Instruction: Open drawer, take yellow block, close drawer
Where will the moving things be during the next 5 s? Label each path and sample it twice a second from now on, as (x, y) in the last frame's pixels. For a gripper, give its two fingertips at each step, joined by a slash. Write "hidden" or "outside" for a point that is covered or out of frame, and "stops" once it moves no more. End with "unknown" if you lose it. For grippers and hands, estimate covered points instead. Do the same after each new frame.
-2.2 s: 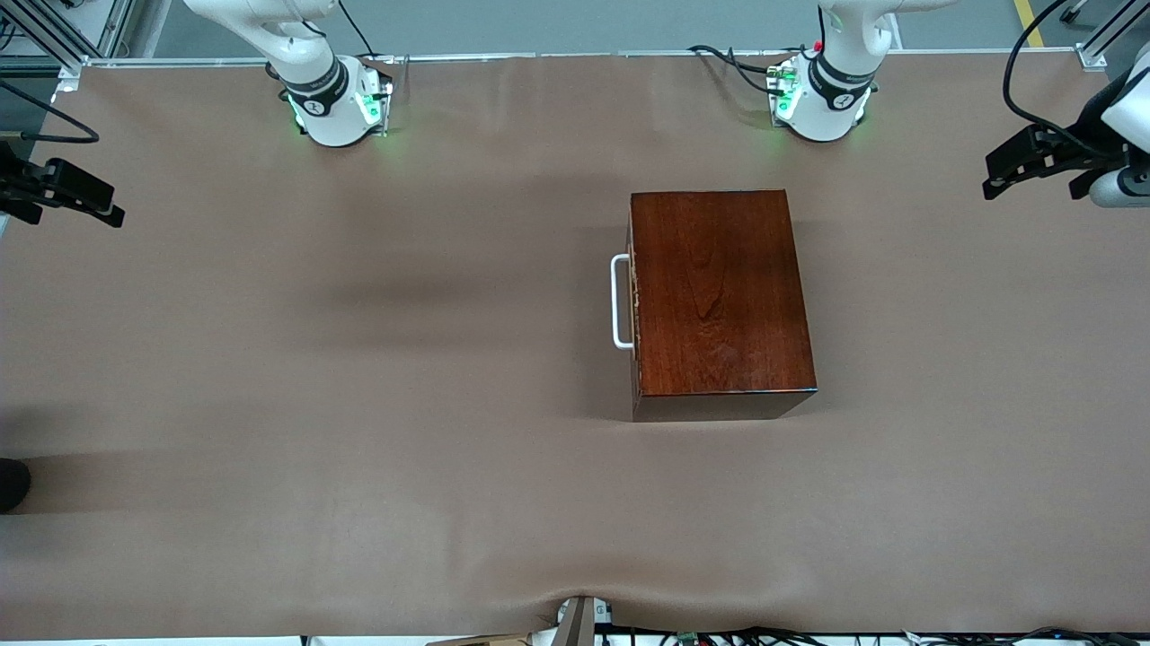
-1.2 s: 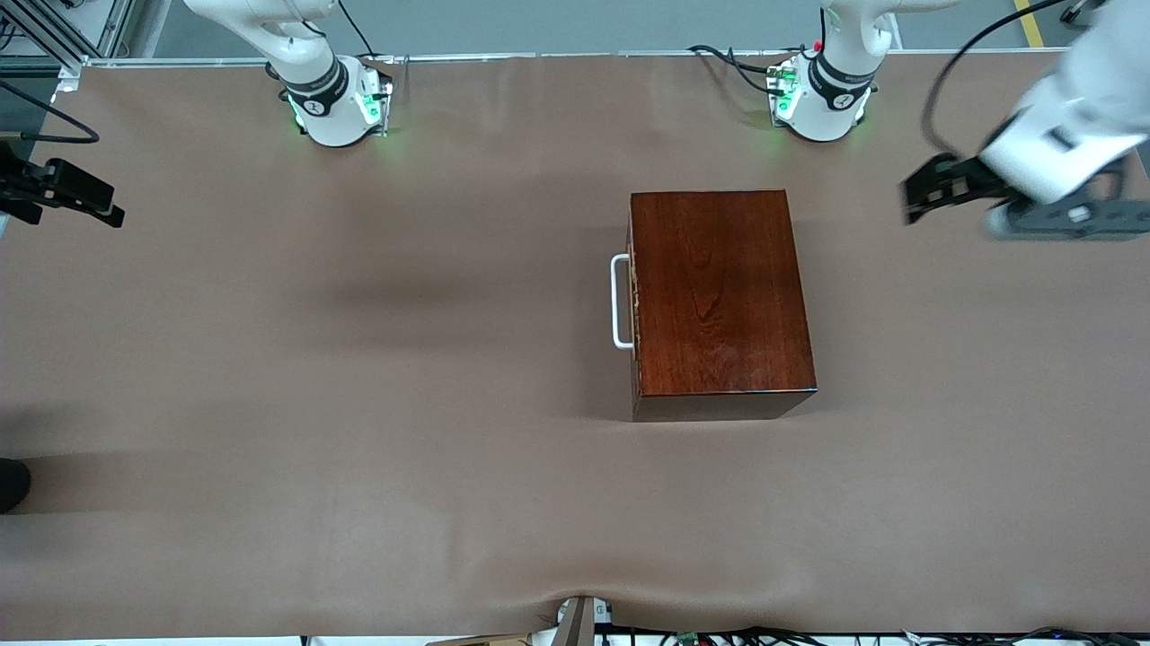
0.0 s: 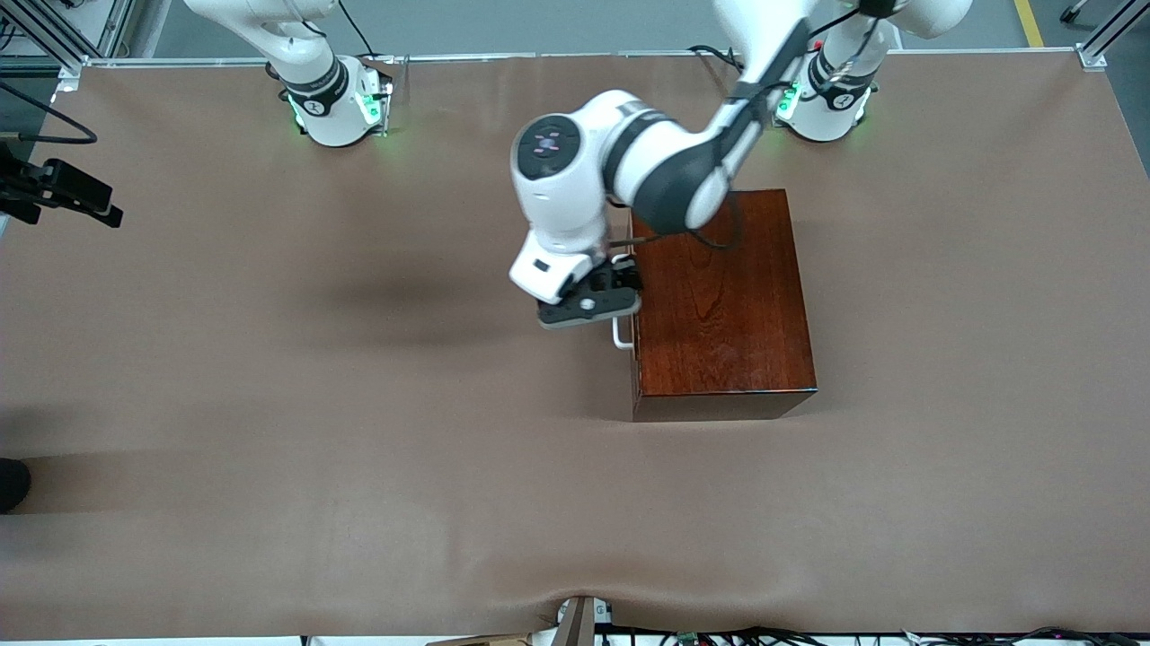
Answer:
wooden drawer with white handle: (701, 301) (701, 301) (701, 301) (701, 301) (699, 301) (689, 301) (672, 301) (659, 302) (649, 303) (637, 303) (629, 303)
robot's left gripper: (566, 313)/(622, 302) (560, 312)/(612, 302) (568, 306)/(616, 298) (576, 303)/(624, 297) (567, 309)/(615, 304) (558, 311)/(606, 306) (537, 311)/(586, 305) (526, 311)/(576, 305) (514, 312)/(564, 305) (500, 311)/(550, 305) (490, 310)/(541, 304)

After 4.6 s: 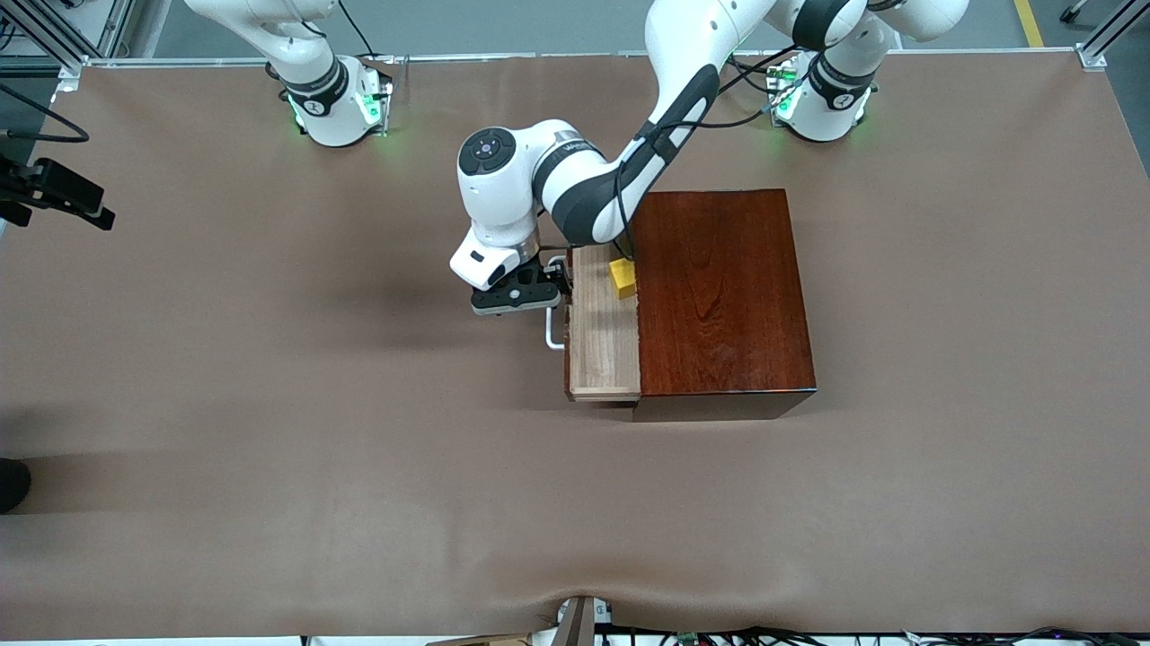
robot's left gripper: (499, 311)/(550, 305) (489, 309)/(540, 303) (490, 294)/(545, 286) (628, 294)/(694, 273) (802, 292)/(875, 279) (895, 265)/(971, 254) (972, 257)/(1053, 253) (967, 238)/(1049, 236) (967, 237)/(1049, 235) (964, 239)/(1044, 237) (959, 244)/(1038, 242)
robot's right gripper: (31, 219)/(108, 223) (28, 229)/(106, 232) (35, 246)/(111, 250) (37, 271)/(113, 275) (80, 288)/(150, 297) (195, 264)/(244, 305) (302, 246)/(335, 298) (424, 239)/(444, 297) (467, 229)/(488, 285) (533, 238)/(553, 290) (560, 246)/(575, 298)

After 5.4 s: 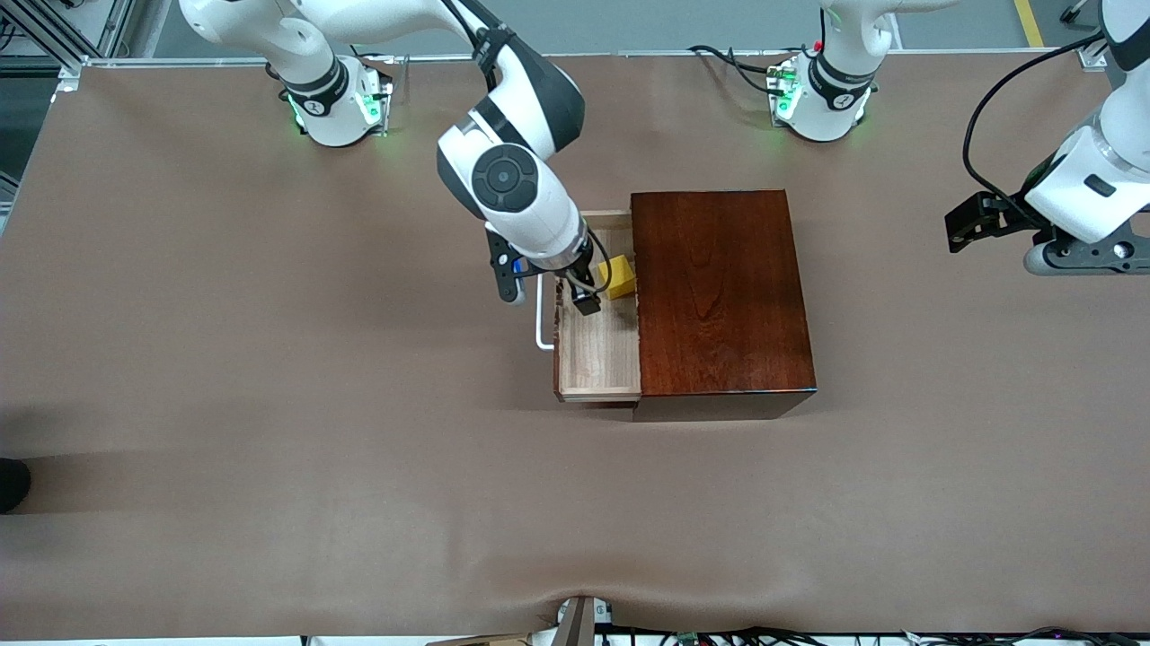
yellow block: (616, 276) (616, 276) (616, 276) (616, 276) (616, 276) (616, 276) (611, 278) (594, 281) (539, 279) (463, 275) (387, 271)
robot's left gripper: (955, 246)/(1034, 245) (952, 250)/(1030, 249) (947, 255)/(1024, 254) (946, 256)/(1023, 255) (944, 256)/(1020, 256) (942, 256)/(1018, 256) (939, 265)/(1014, 265) (938, 267)/(1013, 267) (936, 271)/(1011, 272) (929, 269)/(1004, 273) (922, 269)/(997, 274)
robot's right gripper: (580, 251)/(594, 301) (592, 254)/(605, 302) (598, 252)/(611, 300) (607, 252)/(618, 299) (608, 261)/(614, 294) (608, 267)/(612, 295) (603, 273)/(607, 302) (589, 270)/(593, 300) (556, 277)/(560, 309) (484, 265)/(497, 297) (387, 257)/(409, 286)

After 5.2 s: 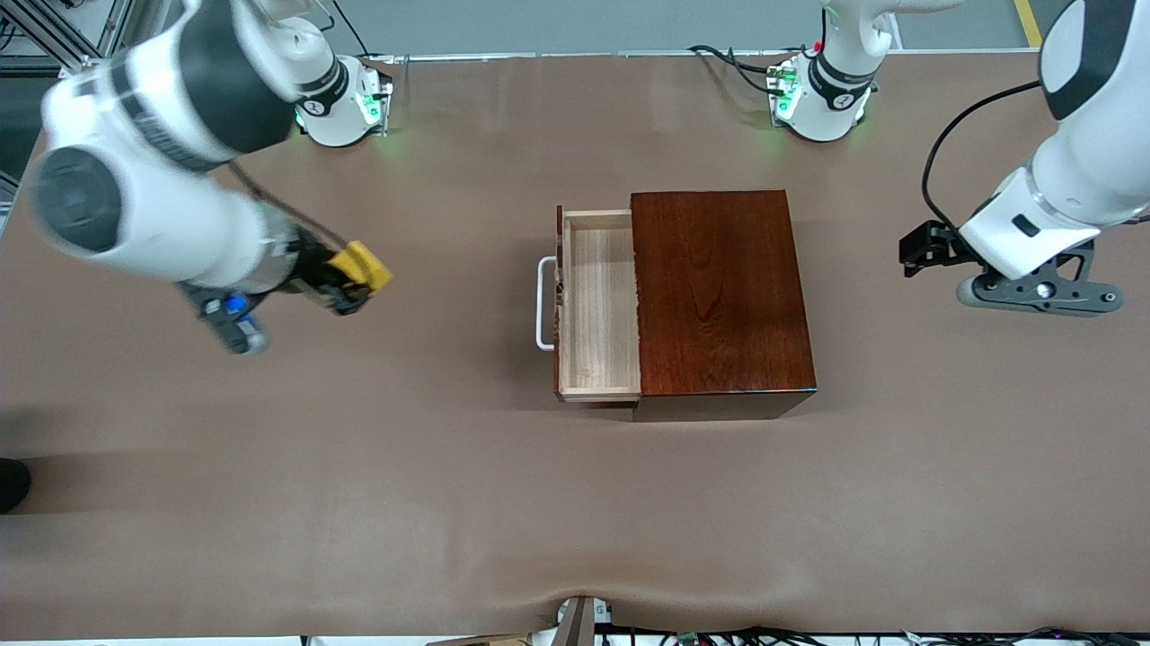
wooden drawer with white handle: (625, 303) (625, 303) (625, 303) (625, 303) (625, 303) (625, 303) (625, 303) (625, 303) (625, 303) (630, 303) (648, 302)
yellow block: (363, 269) (297, 293) (232, 316) (227, 325) (235, 329) (244, 329) stops
robot's left gripper: (910, 271)/(986, 278) (901, 275)/(977, 282) (809, 264)/(881, 259) (698, 259)/(763, 245) (619, 273)/(677, 251) (527, 264)/(577, 239) (466, 293)/(512, 269) (467, 314)/(503, 284) (487, 327)/(517, 292) (501, 326)/(530, 290) (505, 324)/(534, 287)
robot's right gripper: (343, 263)/(367, 291) (258, 295)/(285, 316) (214, 317)/(244, 327) (209, 327)/(237, 332) (217, 331)/(243, 334) (229, 332)/(254, 335) (228, 331)/(253, 334) (222, 329)/(258, 334) (196, 328)/(240, 333) (141, 331)/(191, 335) (97, 342)/(157, 342)

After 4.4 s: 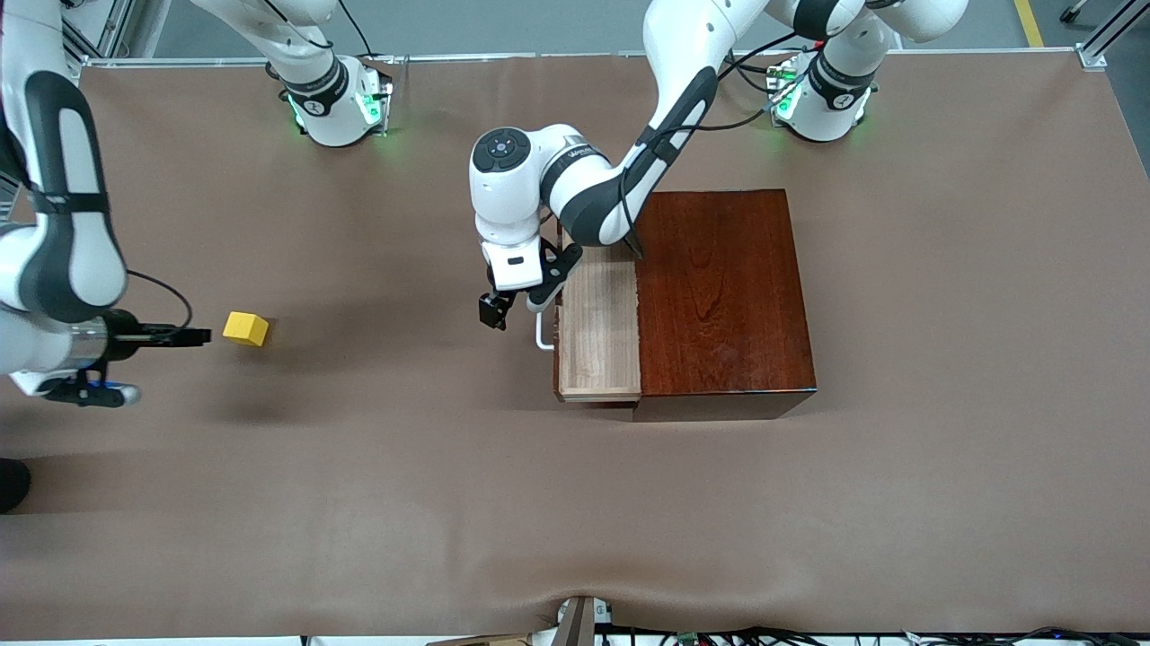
wooden drawer with white handle: (625, 303) (644, 303) (663, 302) (683, 301) (694, 301) stops
robot's left gripper: (500, 327)/(528, 291) (503, 324)/(532, 288) (535, 328)/(563, 289) (565, 329)/(589, 287) (580, 325)/(602, 282) (585, 323)/(606, 279) (584, 323)/(606, 279) (570, 316)/(602, 272) (676, 333)/(720, 289) (797, 297)/(860, 270) (894, 272)/(968, 263)
robot's right gripper: (156, 330)/(205, 334) (103, 338)/(161, 340) (75, 316)/(142, 314) (49, 245)/(124, 252) (44, 201)/(120, 212) (49, 195)/(121, 206) (44, 203)/(116, 215) stops

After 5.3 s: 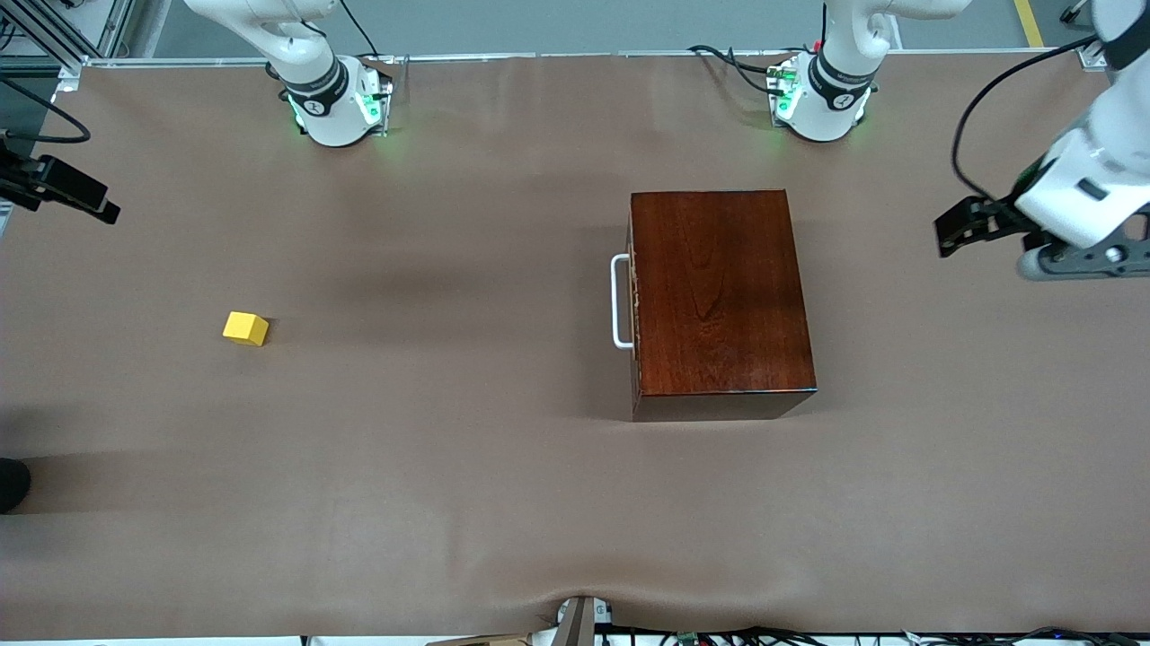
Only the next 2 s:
robot's left gripper: (943, 252)/(1021, 249) (980, 223)/(1061, 223) (966, 210)/(1048, 211) (956, 205)/(1035, 206) (961, 206)/(1039, 201)

